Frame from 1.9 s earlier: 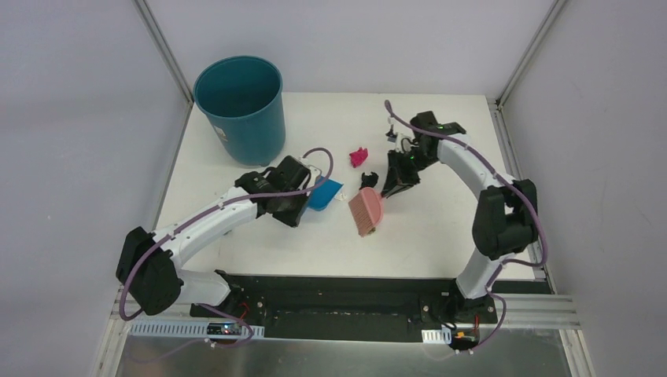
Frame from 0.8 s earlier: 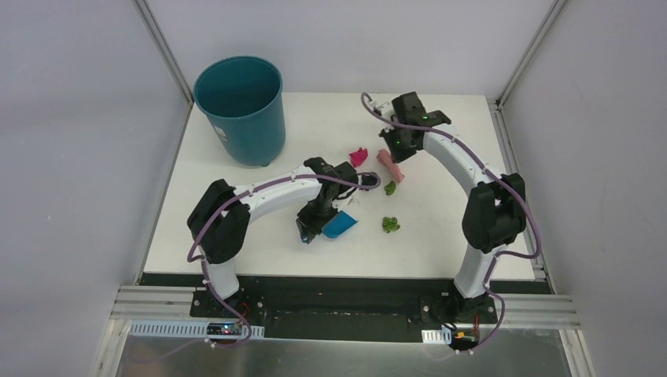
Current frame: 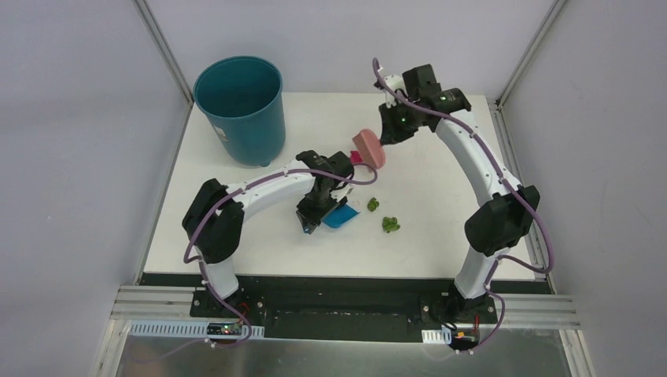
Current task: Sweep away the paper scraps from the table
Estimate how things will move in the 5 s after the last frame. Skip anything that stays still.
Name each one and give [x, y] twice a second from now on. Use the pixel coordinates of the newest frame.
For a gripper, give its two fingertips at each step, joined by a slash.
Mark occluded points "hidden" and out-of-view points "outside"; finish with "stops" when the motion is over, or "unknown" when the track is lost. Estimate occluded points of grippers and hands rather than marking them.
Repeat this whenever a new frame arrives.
blue dustpan: [337, 217] [329, 214] [323, 208] [322, 209] [326, 205] [320, 215] [333, 220] [343, 220] [349, 207] stops
pink hand brush: [370, 148] [376, 127] [354, 174] [351, 181] [377, 155] [397, 158] [371, 185] [362, 198] [379, 170] [397, 159] [402, 164]
magenta paper scrap: [359, 157] [359, 157] [341, 188] [333, 197] [354, 193] [354, 193] [355, 195] [347, 213] [354, 200] [356, 203] [360, 204]
small green paper scrap: [372, 204] [372, 204] [372, 204] [372, 204] [372, 204] [372, 204] [368, 208] [362, 215] [381, 194] [386, 188] [386, 188]
robot's left gripper: [307, 229]/[310, 231] [300, 225]/[303, 227] [295, 221]/[298, 223] [294, 225]/[297, 227] [295, 225]/[298, 227] [291, 227]/[294, 229] [301, 233]/[304, 235] [310, 233]/[312, 235] [314, 222]/[316, 225] [318, 220]/[321, 223] [320, 218]/[322, 221]
robot's right gripper: [383, 142]/[384, 141] [381, 121]/[381, 121] [352, 166]/[353, 165] [358, 169]/[359, 169] [388, 146]/[389, 146] [405, 150]/[405, 150] [377, 173]/[378, 173] [370, 178]/[371, 178] [390, 162]/[391, 162] [411, 152]/[412, 152] [416, 154]/[417, 154]

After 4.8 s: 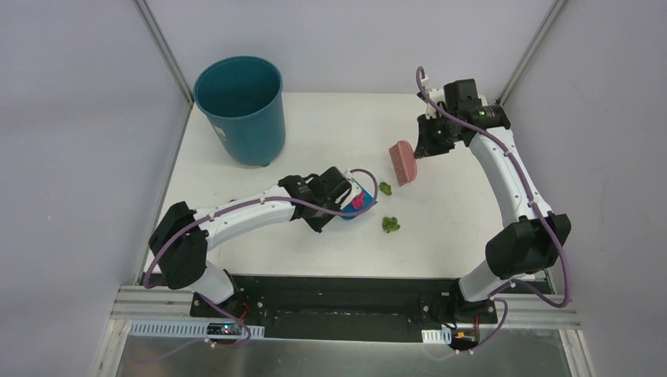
blue dustpan: [353, 203] [357, 216] [359, 218] [362, 211] [368, 200] [368, 187] [349, 161] [318, 124] [302, 100] [294, 82] [271, 71]
pink hand brush: [404, 161] [398, 171] [393, 176] [397, 176] [410, 173] [406, 183] [399, 191] stops
magenta paper scrap: [359, 201] [363, 212] [365, 214] [367, 208] [373, 199] [373, 188] [352, 162] [320, 124] [302, 102] [294, 86] [270, 75]
small green paper scrap: [386, 188] [386, 188] hidden hidden [372, 179] [372, 166] [352, 139] [318, 101] [306, 82] [299, 68] [261, 65]
robot's left gripper: [317, 222]/[319, 224] [319, 231]/[321, 234] [332, 228]/[334, 230] [326, 225]/[328, 228] [337, 221]/[339, 223] [338, 211]/[341, 214] [319, 192]/[322, 194] [289, 159]/[292, 160] [282, 137]/[286, 138] [281, 129]/[285, 129] [280, 110]/[282, 108]
robot's right gripper: [417, 155]/[418, 154] [413, 158]/[414, 158] [389, 175]/[390, 175] [413, 165]/[414, 165] [425, 164]/[425, 165] [427, 175]/[427, 175] [417, 183]/[418, 184] stops

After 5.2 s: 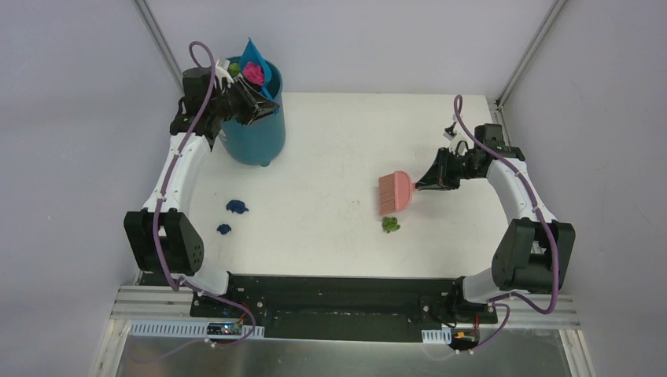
blue dustpan: [255, 70] [245, 65] [241, 57] [253, 73] [229, 130] [213, 156] [198, 153] [187, 151] [185, 161] [195, 156] [219, 158]
pink hand brush: [397, 192] [398, 192] [398, 193] [397, 193] [354, 206] [269, 212] [219, 203] [203, 228] [241, 216] [336, 183] [383, 188]
small dark blue paper scrap: [224, 228] [224, 228] [224, 228] [224, 228] [224, 228] [224, 228] [224, 228] [224, 228] hidden hidden [394, 196]
robot's left gripper: [275, 106]/[277, 103] [270, 89]/[269, 87] [266, 75]/[265, 73] [276, 112]/[277, 110] [247, 174]/[250, 173] [230, 200]/[233, 198] [219, 198]/[222, 195] [209, 195]/[213, 192] [211, 204]/[215, 201] [220, 200]/[224, 198] [236, 202]/[239, 201]
robot's right gripper: [417, 186]/[418, 186] [418, 186]/[418, 186] [417, 186]/[418, 186] [417, 186]/[417, 187] [374, 197]/[374, 197] [288, 200]/[288, 200] [240, 191]/[241, 191] [220, 222]/[221, 223] [252, 208]/[253, 208] [355, 175]/[356, 175] [404, 180]/[405, 180]

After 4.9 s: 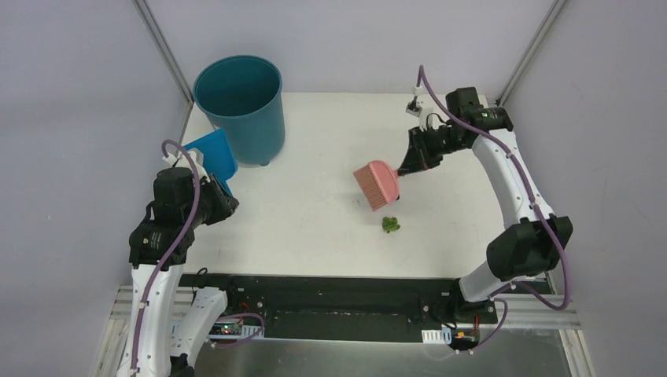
blue dustpan: [213, 157] [270, 166] [313, 197] [344, 226] [360, 243] [361, 242] [363, 240] [365, 237] [357, 245] [361, 246] [366, 244]
pink hand brush: [378, 183] [419, 227] [414, 204] [412, 193] [403, 184] [409, 174] [410, 172] [416, 167] [421, 166] [410, 178] [392, 196]
large green paper scrap: [390, 224] [389, 221] [381, 211] [378, 207] [378, 207] [378, 207] [378, 207] [378, 207] [378, 207] hidden hidden
robot's left gripper: [232, 202]/[235, 201] [268, 208]/[271, 208] [296, 223]/[299, 224] [312, 249]/[315, 251] [325, 259]/[328, 262] [324, 260]/[329, 266] [328, 259]/[331, 262] [329, 252]/[332, 255] [317, 255]/[319, 258] [324, 260]/[326, 262] [331, 257]/[333, 260]
robot's right gripper: [400, 173]/[400, 173] [428, 214]/[429, 214] [421, 188]/[421, 187] [430, 187]/[430, 187] [420, 182]/[421, 182] [427, 174]/[428, 174] [428, 174]/[428, 174] [438, 160]/[439, 159] [434, 156]/[435, 156] [416, 170]/[416, 170] [399, 194]/[399, 194]

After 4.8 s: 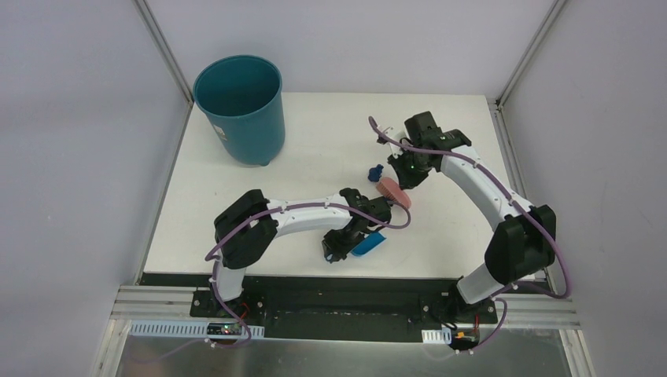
blue dustpan: [365, 245] [367, 244] [367, 244] [367, 245] [363, 244] [353, 240] [349, 239] [352, 239] [353, 235] [355, 224] [356, 204]
pink hand brush: [394, 192] [389, 202] [389, 203] [383, 205] [385, 179] [391, 153] [377, 174] [371, 206] [389, 189] [401, 193] [394, 204]
large dark blue paper scrap: [375, 173] [375, 173] [375, 173] [375, 173] [375, 173] [375, 173] hidden [355, 233] [354, 230] [355, 222] [355, 201]
small dark blue paper scrap: hidden hidden hidden [362, 249] [357, 247] [348, 243] [345, 242] [347, 242] [347, 238] [350, 228] [350, 207]
robot's left gripper: [328, 258]/[331, 260] [332, 257]/[335, 260] [330, 259]/[332, 262] [330, 260]/[333, 263] [326, 261]/[329, 263] [312, 260]/[314, 263] [313, 259]/[315, 261] [316, 257]/[319, 260] [318, 256]/[320, 258] [322, 248]/[324, 250] [325, 230]/[328, 232]
robot's right gripper: [402, 186]/[402, 186] [397, 201]/[398, 201] [403, 187]/[403, 187] [389, 196]/[390, 195] [399, 174]/[400, 173] [401, 141]/[402, 141] [380, 166]/[380, 166] [374, 192]/[375, 192] [396, 168]/[396, 167] [421, 185]/[422, 185] [410, 201]/[410, 201]

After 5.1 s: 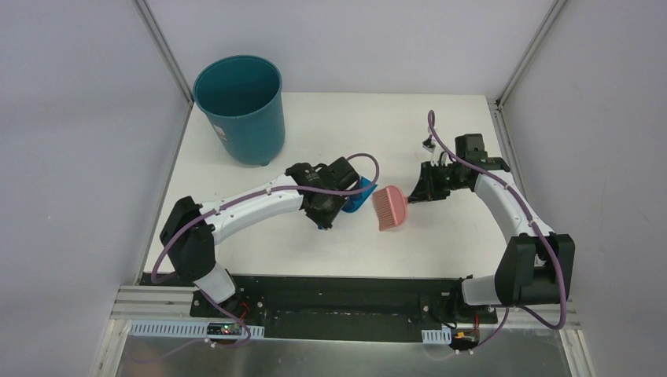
blue dustpan: [355, 197] [336, 138] [314, 97] [283, 73] [262, 79] [261, 66] [246, 60] [250, 38] [282, 106] [312, 164] [324, 197]
large dark blue paper scrap: [354, 194] [336, 139] [313, 97] [280, 76] hidden hidden hidden hidden hidden hidden hidden
small dark blue paper scrap: [350, 200] [333, 146] [311, 107] [285, 85] hidden hidden hidden hidden hidden hidden hidden
robot's left gripper: [322, 223]/[325, 225] [311, 176]/[315, 178] [301, 141]/[304, 142] [293, 118]/[296, 117] [287, 110]/[288, 107] [288, 94]/[288, 91] [273, 77]/[271, 75] [282, 77]/[282, 75] [293, 149]/[295, 148] [295, 207]/[298, 208] [295, 225]/[298, 226]

